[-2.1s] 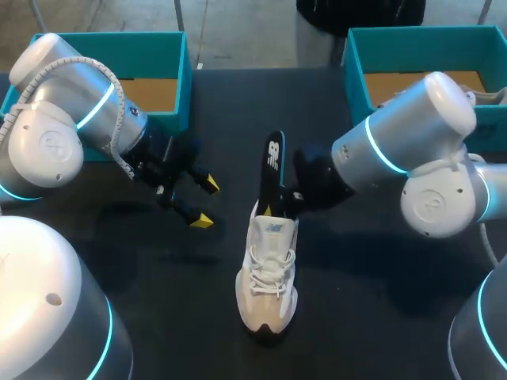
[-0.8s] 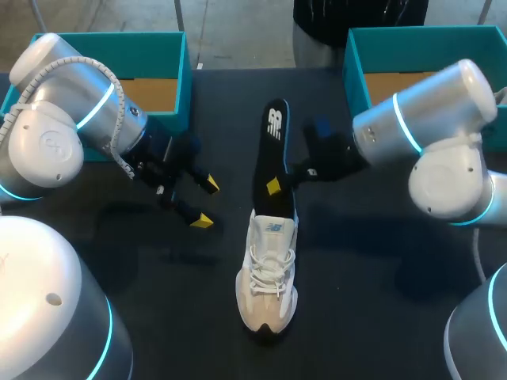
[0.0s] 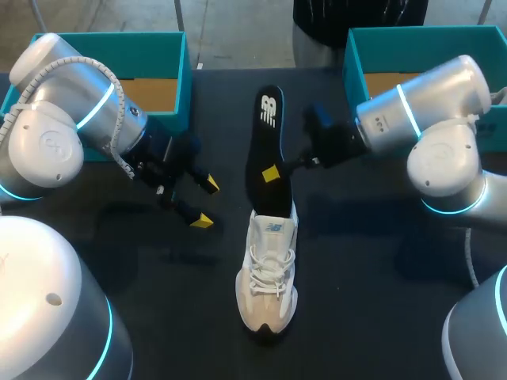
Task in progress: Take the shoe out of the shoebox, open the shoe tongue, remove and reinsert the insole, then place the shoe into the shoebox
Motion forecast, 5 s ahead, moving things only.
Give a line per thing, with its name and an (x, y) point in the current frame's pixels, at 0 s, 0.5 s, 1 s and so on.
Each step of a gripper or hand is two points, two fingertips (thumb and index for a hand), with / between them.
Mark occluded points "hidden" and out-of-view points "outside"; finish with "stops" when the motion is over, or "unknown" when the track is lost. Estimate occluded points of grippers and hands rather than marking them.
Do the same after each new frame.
black insole: (269, 154) (265, 161) (267, 173) (269, 184) (270, 191) (271, 202) (270, 199) (272, 196) (272, 203) (272, 210) (270, 213)
human hand: outside outside outside outside outside outside outside (332, 3)/(327, 7) (324, 7)/(318, 13) (315, 10)/(310, 18) (315, 9)/(311, 17)
robot's right gripper: (265, 178)/(266, 178) (263, 184)/(264, 184) (266, 192)/(266, 191) (268, 207)/(269, 207) (270, 212)/(270, 211) (271, 227)/(271, 227) (267, 225)/(269, 223) (265, 215)/(269, 211) (266, 215)/(266, 215) (268, 226)/(268, 226) (266, 229)/(267, 228)

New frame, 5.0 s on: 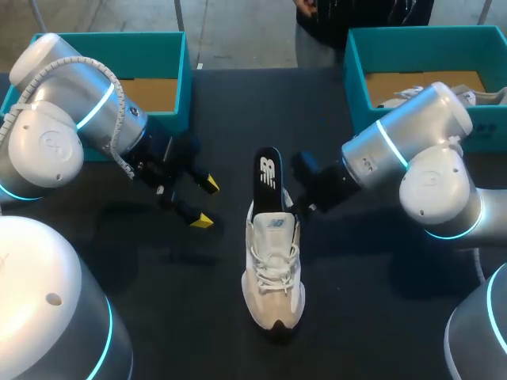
black insole: (270, 213) (271, 213) (271, 215) (271, 225) (271, 232) (271, 233) (272, 241) (272, 244) (272, 247) (272, 251) (272, 258)
robot's right gripper: (266, 229)/(267, 228) (264, 222)/(268, 218) (268, 219)/(269, 218) (269, 232)/(270, 232) (265, 234)/(267, 232) (264, 224)/(268, 221) (269, 234)/(270, 234) (265, 244)/(266, 243) (263, 231)/(269, 226) (265, 221)/(266, 220) (266, 239)/(266, 239)

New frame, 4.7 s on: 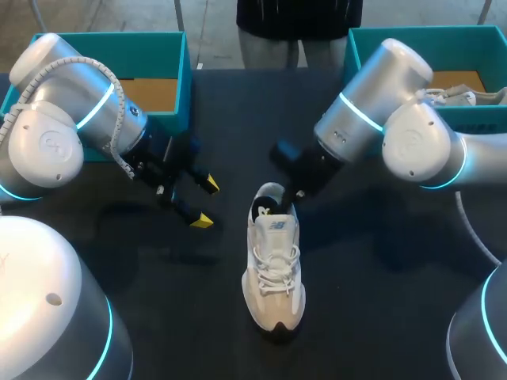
robot's left gripper: (214, 193)/(210, 223) (214, 193)/(210, 223) (214, 193)/(210, 223) (214, 193)/(210, 223) (214, 193)/(210, 223) (214, 193)/(210, 223) (214, 193)/(210, 223) (214, 193)/(210, 223) (210, 186)/(205, 217) (200, 175)/(194, 208) (176, 162)/(171, 196)
robot's right gripper: (265, 228)/(266, 228) (265, 241)/(266, 240) (260, 236)/(267, 230) (256, 228)/(267, 216) (259, 208)/(275, 194) (277, 196)/(280, 195) (274, 194)/(274, 194) (270, 195)/(270, 195) (278, 202)/(278, 202) (268, 208)/(268, 208) (266, 212)/(266, 212)

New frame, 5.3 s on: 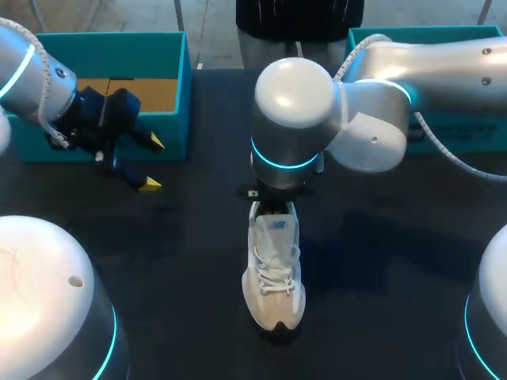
robot's left gripper: (160, 152)/(158, 186) (143, 145)/(144, 179) stops
robot's right gripper: (271, 212)/(271, 212) (275, 220)/(275, 220) (275, 225)/(275, 225) (275, 223)/(275, 223) (278, 238)/(279, 238) (259, 241)/(291, 240) (253, 243)/(296, 241) (251, 235)/(295, 232) (257, 235)/(288, 233) (275, 233)/(277, 233) (269, 235)/(279, 234)

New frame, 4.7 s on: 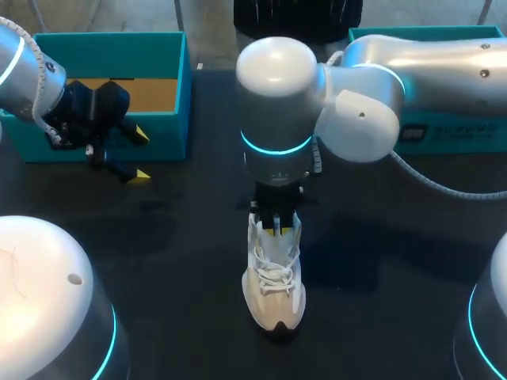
white sneaker: (274, 258) (274, 258) (274, 258) (274, 258) (274, 258) (274, 258) (274, 257) (275, 249) (287, 217) (297, 179) (302, 172)
black insole: hidden hidden hidden hidden (273, 258) (273, 258) (273, 258) (275, 250) (287, 219) (297, 182) (302, 175)
robot's right gripper: (274, 233)/(280, 233) (268, 233)/(281, 231) (253, 224)/(284, 201) (258, 220)/(283, 186) (263, 208)/(278, 170) (272, 200)/(279, 163) (275, 203)/(279, 176) (276, 191)/(277, 187) (286, 155)/(286, 150) (295, 110)/(295, 104) (299, 105)/(299, 100)

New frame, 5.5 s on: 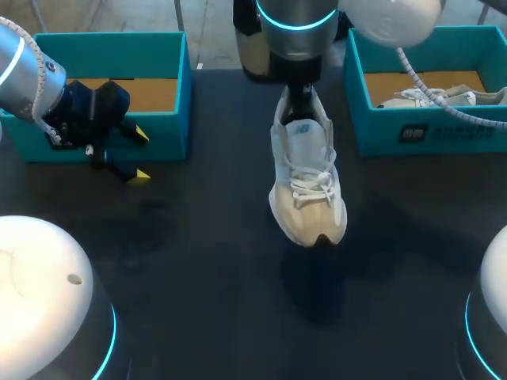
white sneaker: (307, 165) (343, 129) (379, 95) (407, 74) (410, 68) (430, 54) (455, 38) (466, 30) (457, 31) (453, 25) (452, 18)
black insole: (307, 168) (343, 132) (379, 98) (407, 78) (410, 72) (430, 58) hidden hidden hidden hidden hidden
robot's right gripper: (301, 100)/(301, 94) (333, 72)/(333, 67) (372, 43)/(372, 38) (398, 25)/(398, 20) (399, 23)/(399, 19) (424, 10)/(424, 5) outside outside (504, 0)/outside outside outside

